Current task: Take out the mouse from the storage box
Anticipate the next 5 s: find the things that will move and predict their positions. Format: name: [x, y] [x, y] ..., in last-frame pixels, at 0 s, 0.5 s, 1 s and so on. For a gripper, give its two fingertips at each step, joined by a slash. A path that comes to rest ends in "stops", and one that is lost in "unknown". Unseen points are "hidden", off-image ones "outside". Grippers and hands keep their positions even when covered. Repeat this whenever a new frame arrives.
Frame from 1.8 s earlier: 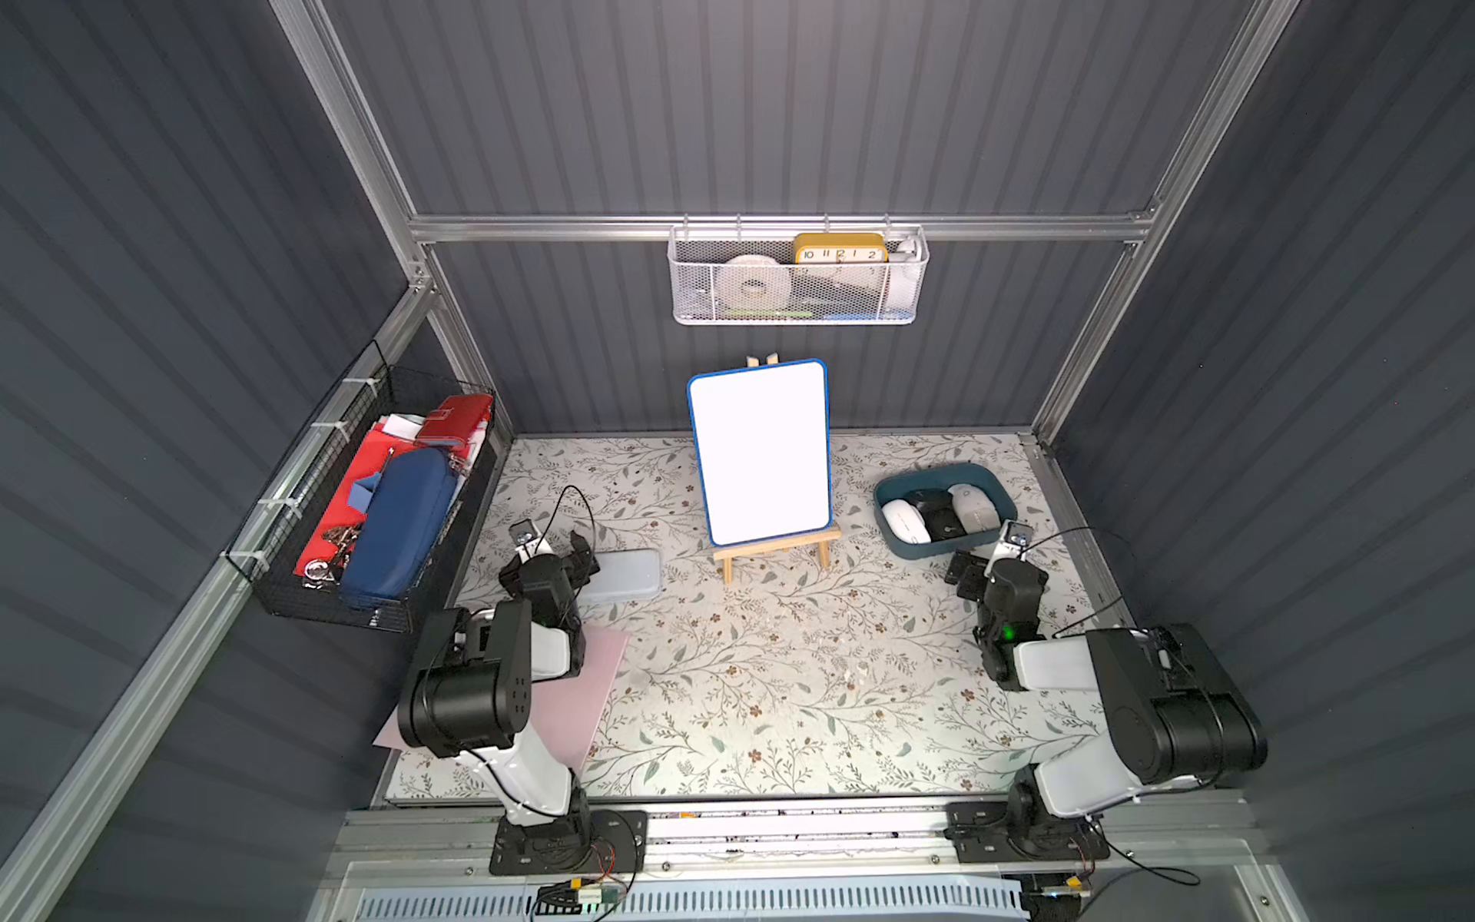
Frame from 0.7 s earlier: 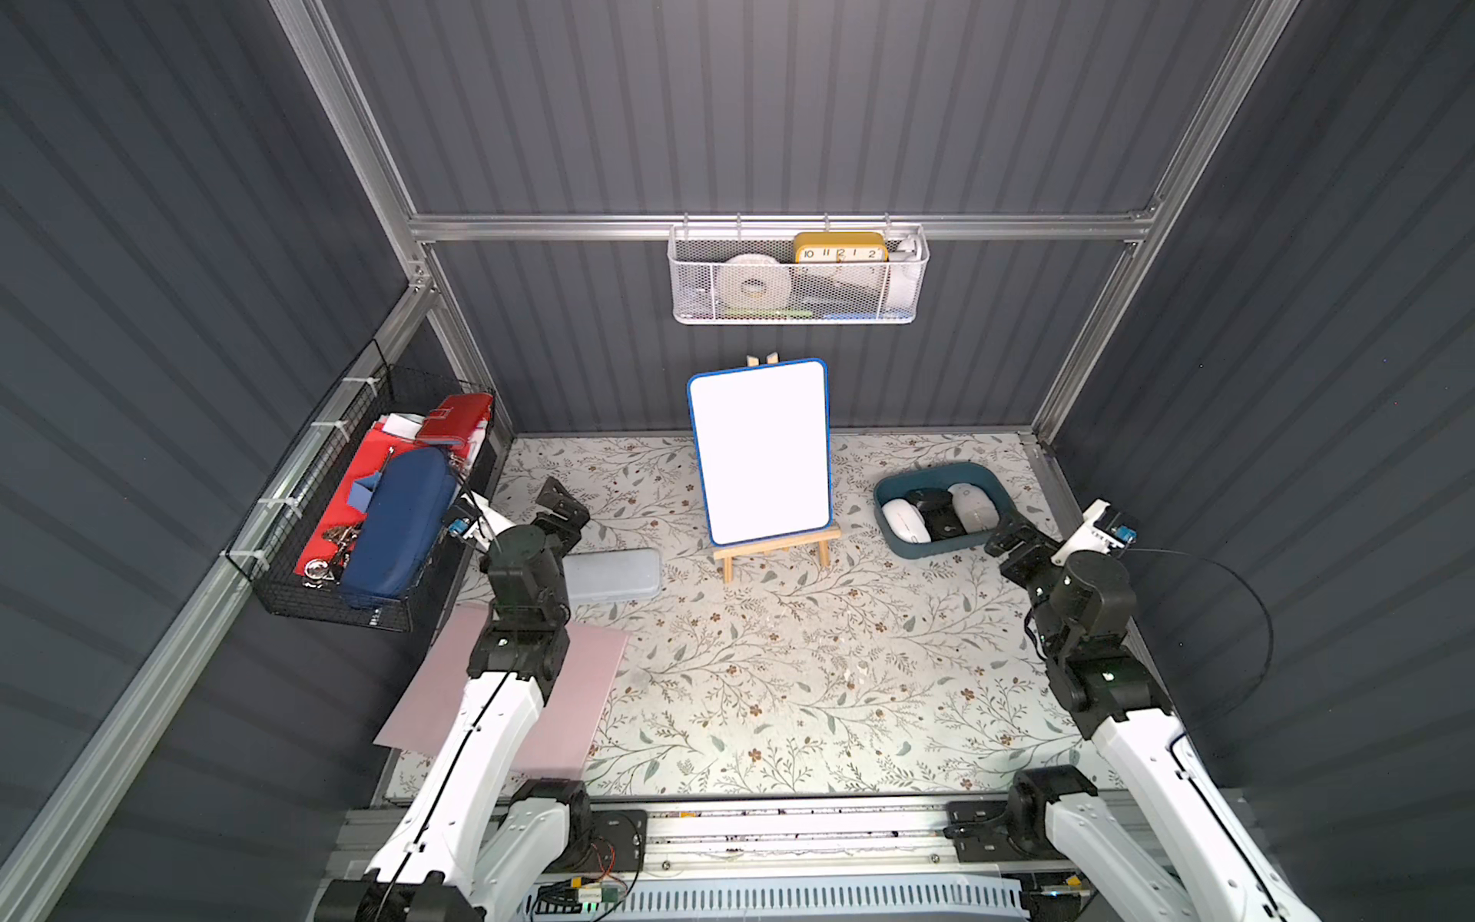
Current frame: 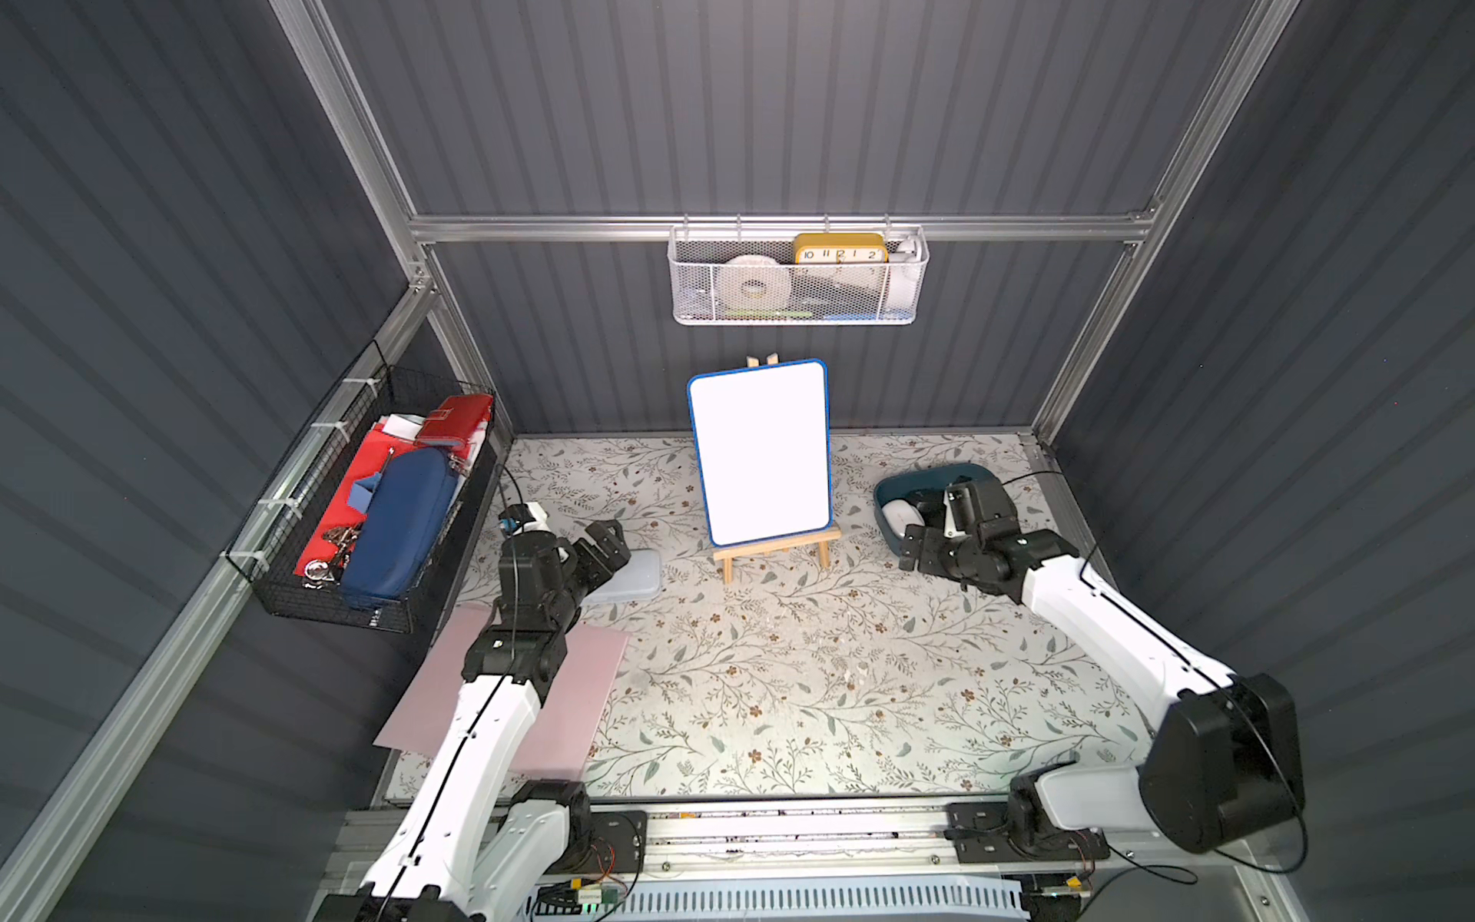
teal storage box: [945, 509] [945, 509] [943, 509] [940, 517] [937, 527] [933, 549] [918, 589] [884, 623] [877, 624] stops
bright white mouse: [906, 521] hidden hidden hidden hidden hidden hidden hidden hidden hidden [818, 641]
small black mouse: [926, 498] hidden hidden hidden hidden hidden hidden hidden hidden hidden [857, 606]
left gripper: [611, 521]/[627, 556] [618, 535]/[631, 572] [620, 535]/[633, 572] [620, 539]/[634, 575] [620, 543]/[634, 580] [621, 548]/[635, 585] [625, 552]/[637, 589] [639, 558]/[650, 595] [699, 572]/[708, 605] [759, 586]/[765, 616] [795, 598]/[800, 625]
right gripper: [901, 567]/[908, 528] [871, 544]/[873, 505] [864, 546]/[864, 507] [861, 559]/[860, 519] [860, 574]/[859, 535] [847, 606]/[844, 565] [811, 657]/[806, 613] [772, 673]/[766, 627] [815, 660]/[814, 615] [859, 646]/[863, 604] [883, 638]/[890, 597]

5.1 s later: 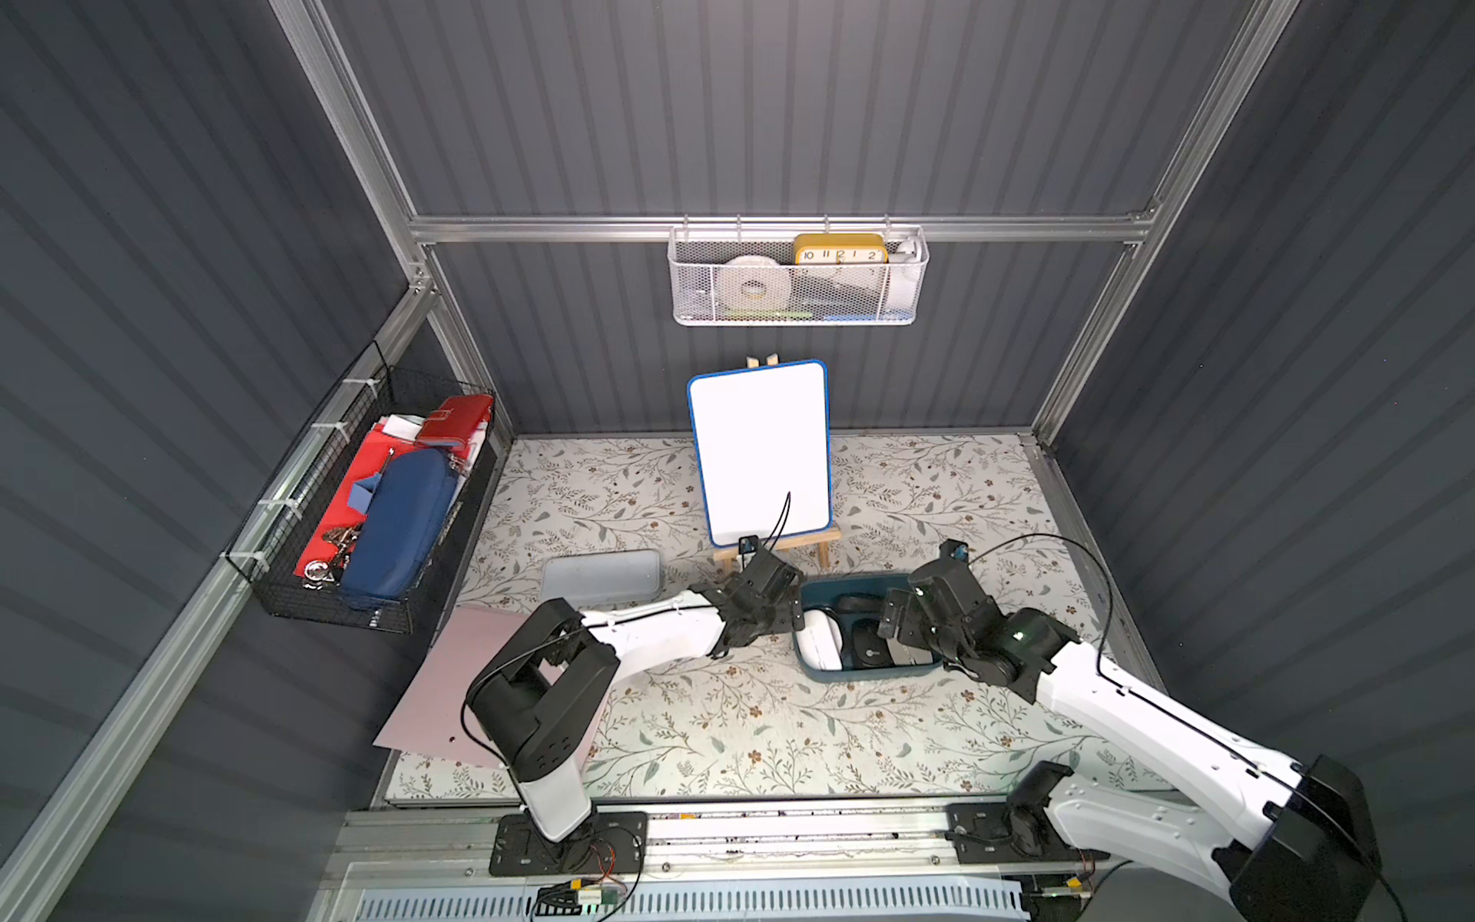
teal storage box: [867, 627] [832, 622] [806, 617] stops
bright white mouse: [818, 641] [786, 638] [760, 633] stops
grey mouse: [906, 632] [869, 620] [843, 617] [836, 615] [837, 615] [837, 615] [837, 615] [849, 608] [902, 615] [916, 640] [915, 655]
small black mouse: [857, 606] [825, 599] [797, 594] [788, 592] hidden hidden hidden [788, 592] stops
flat black mouse: [869, 645] [837, 638] [809, 633] stops
left gripper: [795, 599]/[800, 627] [770, 599]/[772, 627] [742, 589]/[750, 617] [716, 583]/[726, 615] [704, 581]/[715, 617] stops
right gripper: [883, 638]/[890, 597] [867, 648]/[869, 604] [820, 644]/[819, 599] [800, 642]/[795, 597] [799, 642]/[819, 618] [799, 643]/[838, 633] [802, 638]/[841, 628] [827, 621]/[832, 588] [880, 621]/[879, 579] [895, 635]/[896, 592] [893, 643]/[895, 601]

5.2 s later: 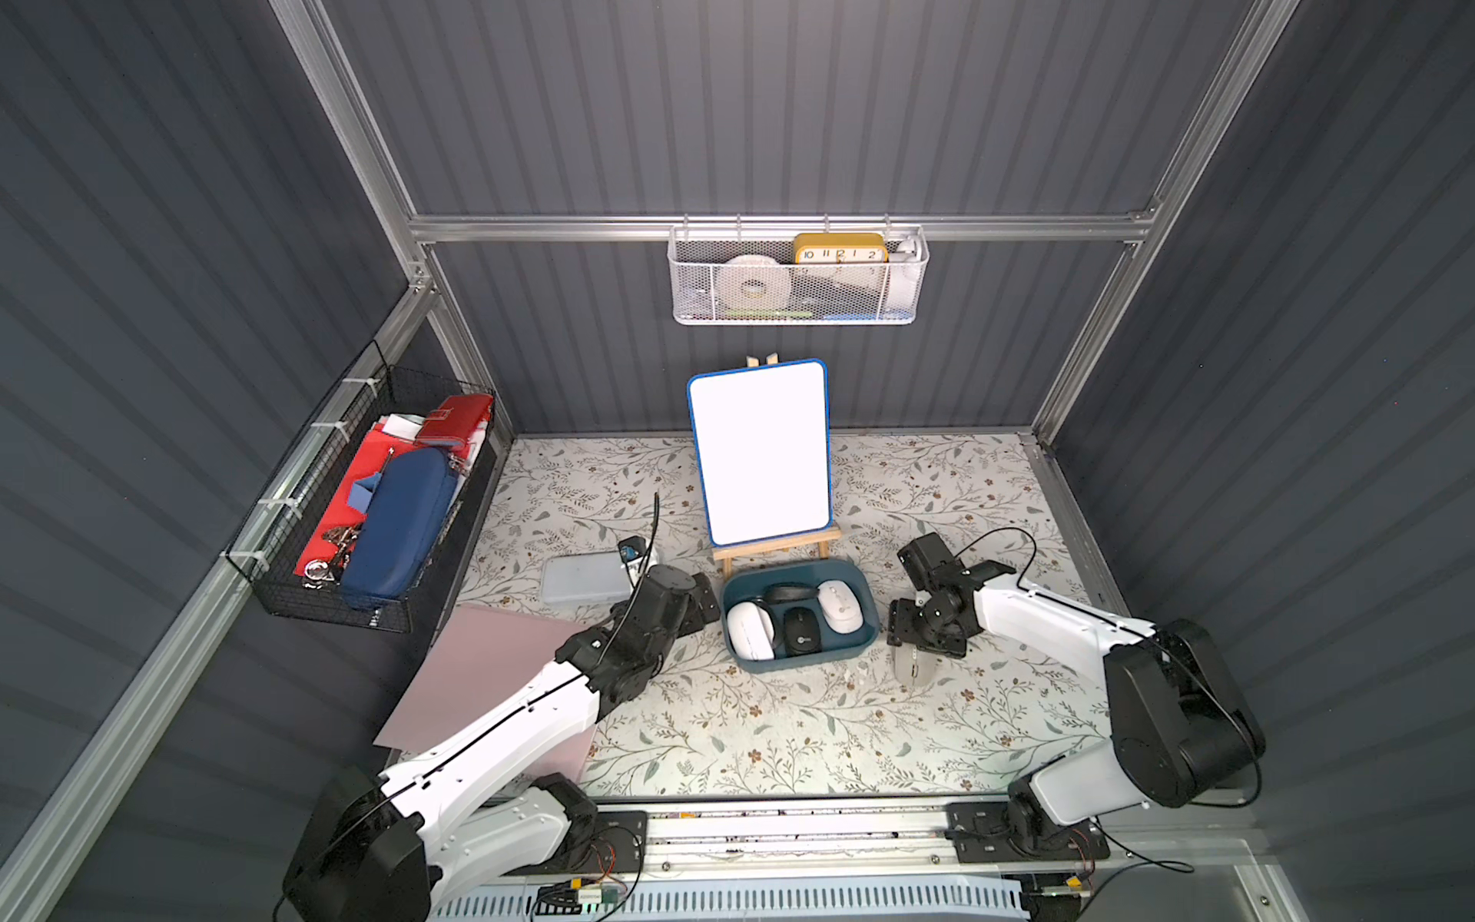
left gripper: [705, 576]/[719, 613] [710, 572]/[721, 611] [774, 576]/[776, 611] [832, 592]/[823, 622] [856, 596]/[841, 628] [862, 595]/[846, 629] [861, 593]/[843, 628] [856, 594]/[835, 630] [841, 605]/[811, 638] [815, 622]/[778, 647] [776, 622]/[745, 644]

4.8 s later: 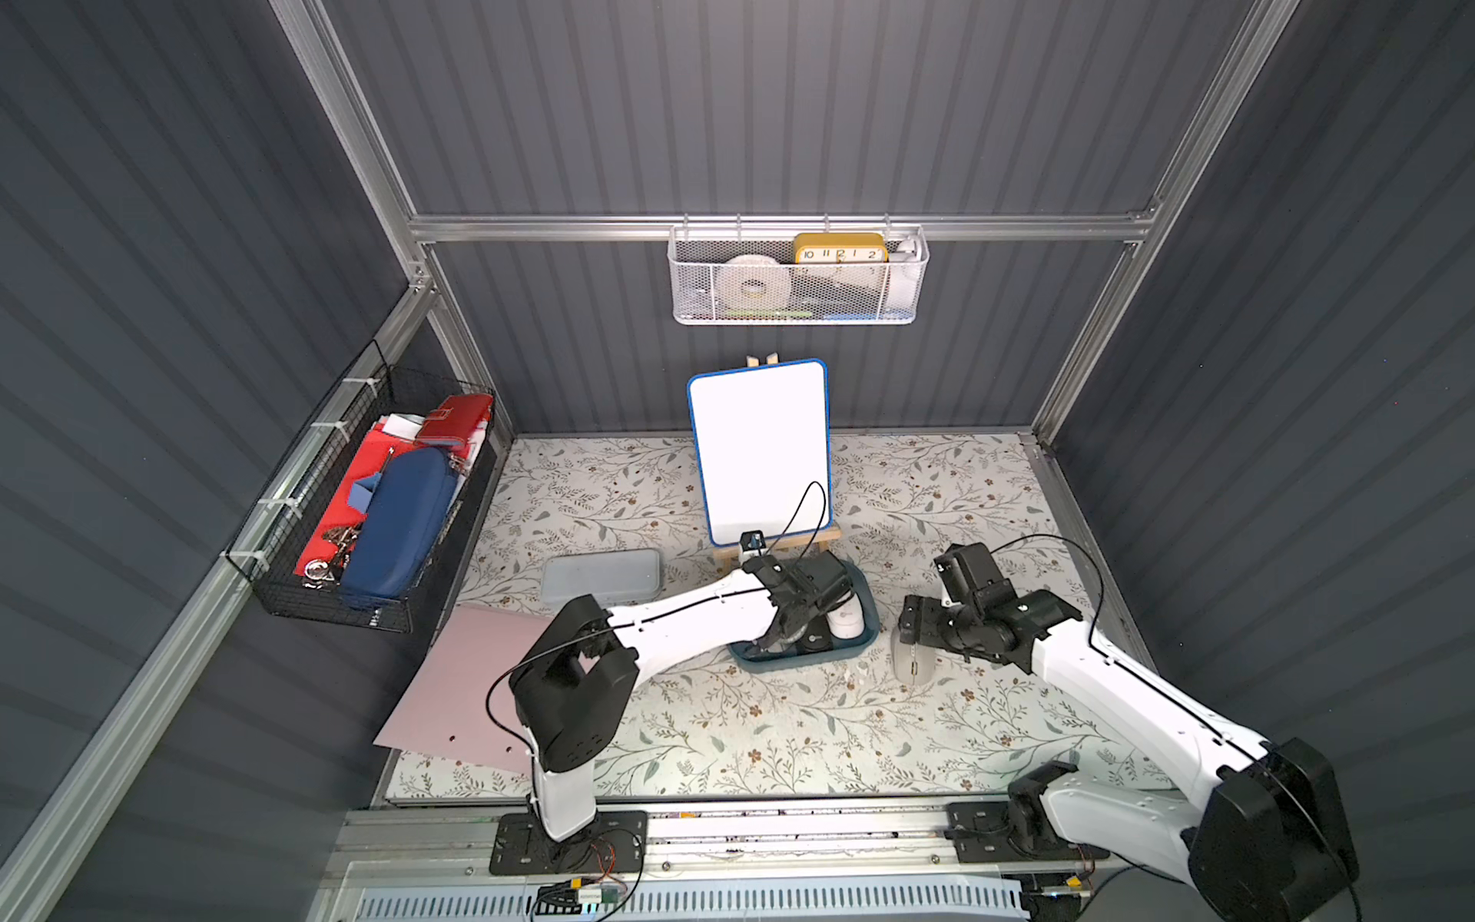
left gripper: [800, 625]/[767, 645] [729, 616]/[700, 640] [690, 650]/[655, 669] [687, 665]/[649, 679] [693, 666]/[654, 678] [699, 666]/[659, 678] [699, 662]/[657, 672] [718, 597]/[713, 626] [665, 590]/[685, 627] stops
right gripper: [901, 641]/[906, 595] [899, 641]/[906, 595] [899, 641]/[906, 595] [901, 640]/[908, 594] [903, 639]/[910, 593] [902, 640]/[909, 595] [901, 641]/[908, 597] [852, 619]/[859, 576] [794, 605]/[801, 574] [778, 600]/[791, 576] [777, 599]/[794, 576]

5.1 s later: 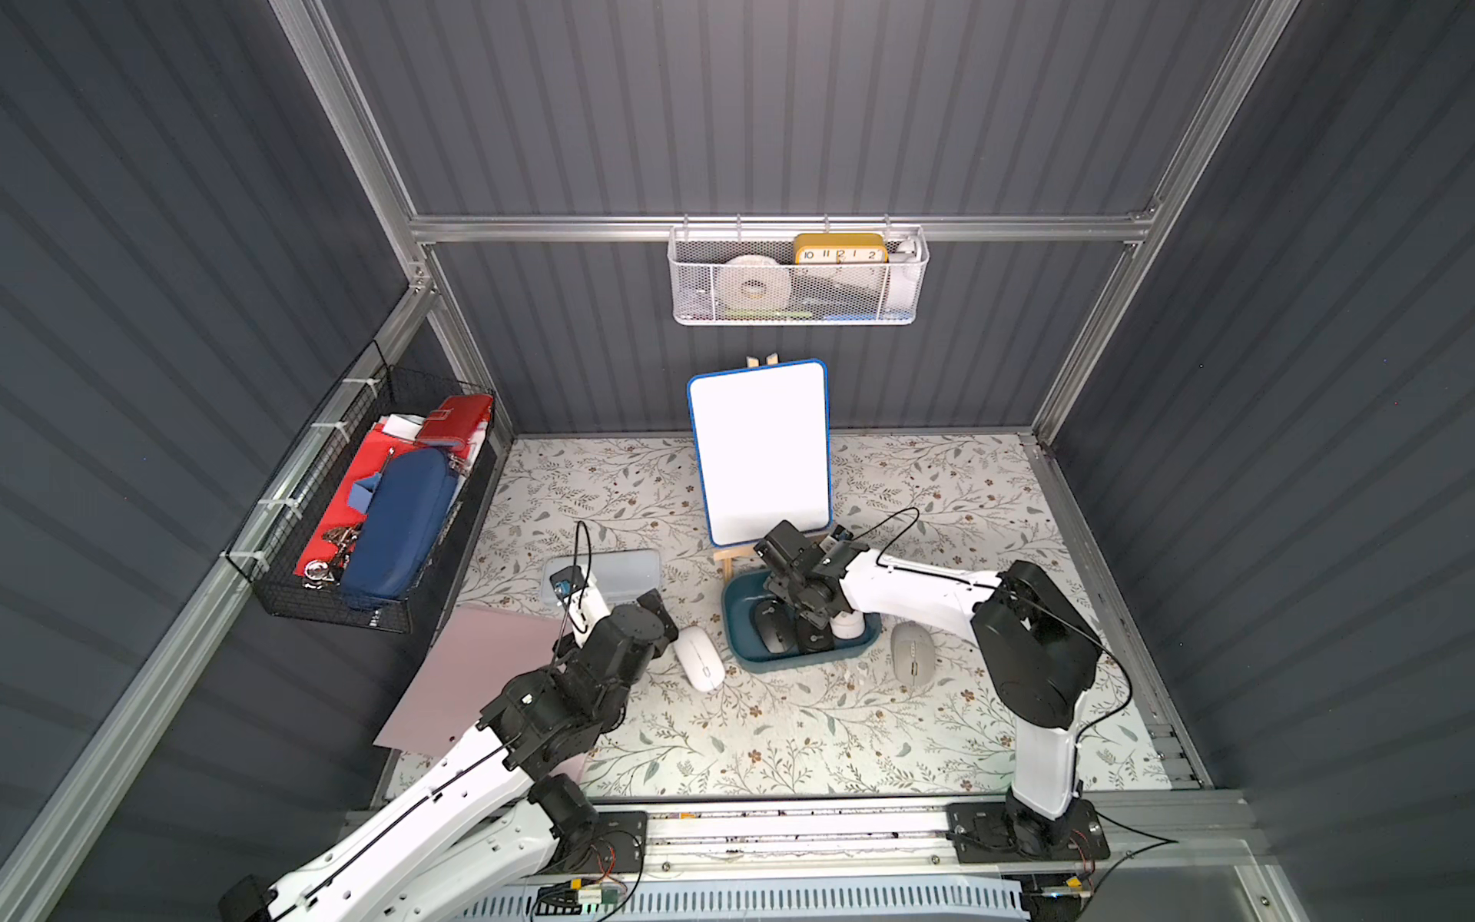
small black mouse: hidden hidden hidden hidden hidden [861, 586] [904, 591] stops
left gripper: [654, 592]/[675, 632] [657, 592]/[678, 632] [657, 592]/[678, 632] [659, 593]/[680, 632] [662, 594]/[683, 631] [668, 591]/[689, 628] [683, 585]/[702, 622] [692, 579]/[711, 618] [696, 579]/[716, 618] [724, 574]/[743, 611] [763, 567]/[778, 603]
right gripper: [777, 599]/[795, 576] [786, 602]/[802, 576] [789, 602]/[805, 577] [794, 604]/[810, 578] [808, 601]/[823, 575] [850, 600]/[856, 570] [896, 607]/[901, 575] [905, 608]/[907, 576] [897, 604]/[897, 572] stops

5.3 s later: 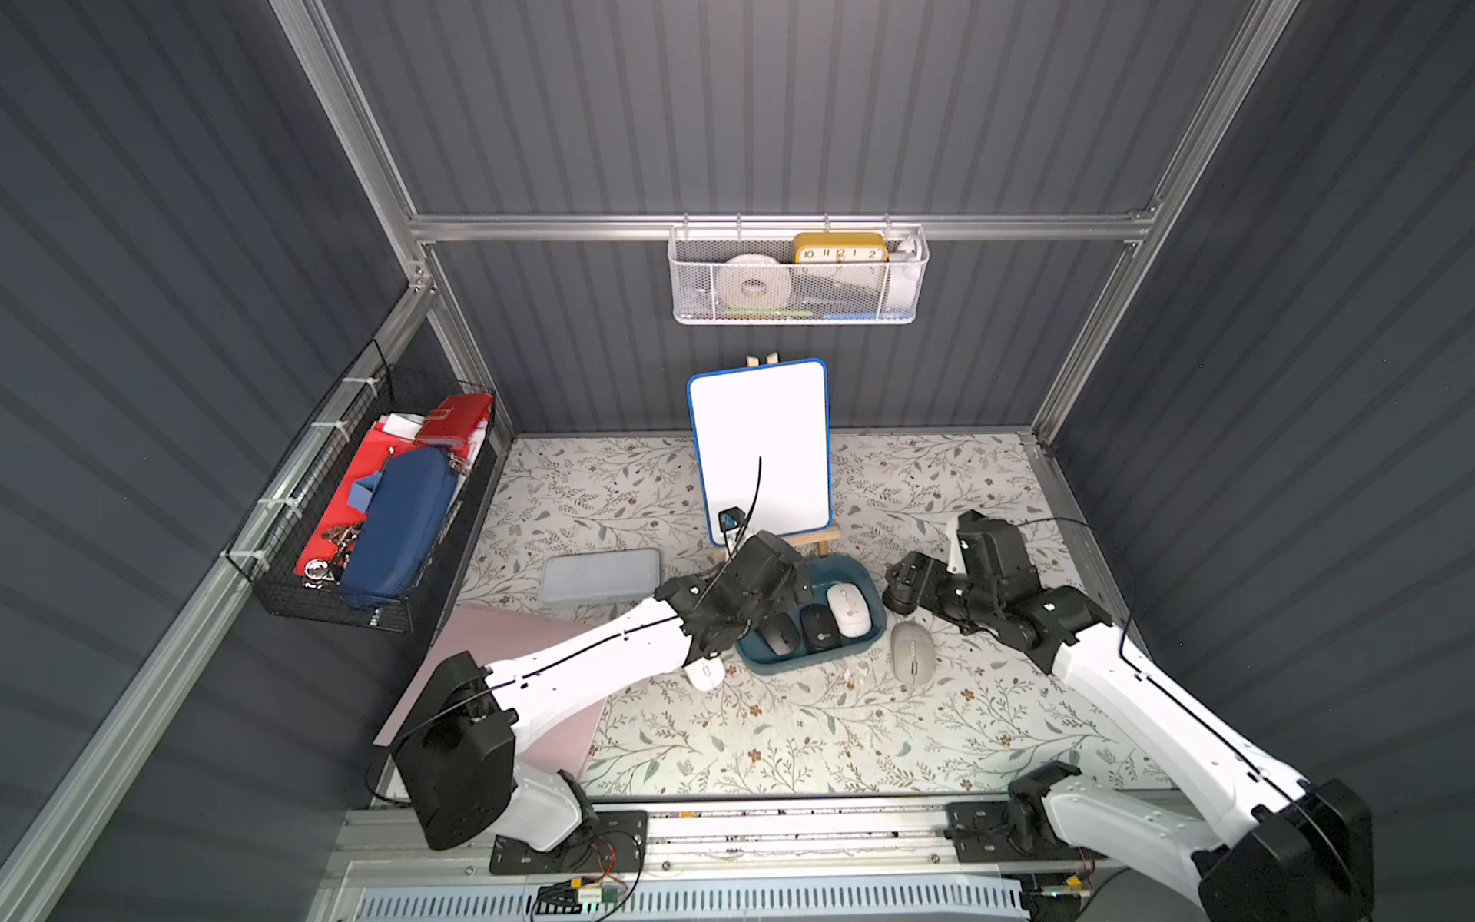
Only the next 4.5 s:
flat black mouse: [818, 627] [818, 627] [818, 627] [818, 627] [821, 626] [836, 623] [850, 620] [877, 635] [912, 711] [905, 736]
left gripper: [788, 562]/[802, 597] [725, 575]/[744, 612] [675, 586]/[699, 626] [675, 591]/[701, 629] [675, 592]/[700, 629] [675, 592]/[700, 629] [675, 592]/[699, 629] [676, 592]/[699, 629] [684, 592]/[707, 629] [690, 592]/[712, 629]
right gripper: [887, 609]/[894, 565] [831, 629]/[831, 586] [789, 645]/[785, 604] [798, 645]/[796, 606] [794, 645]/[792, 605] [813, 641]/[808, 599] [831, 637]/[825, 593] [862, 649]/[857, 603] [896, 721]/[892, 673] [888, 745]/[884, 697]

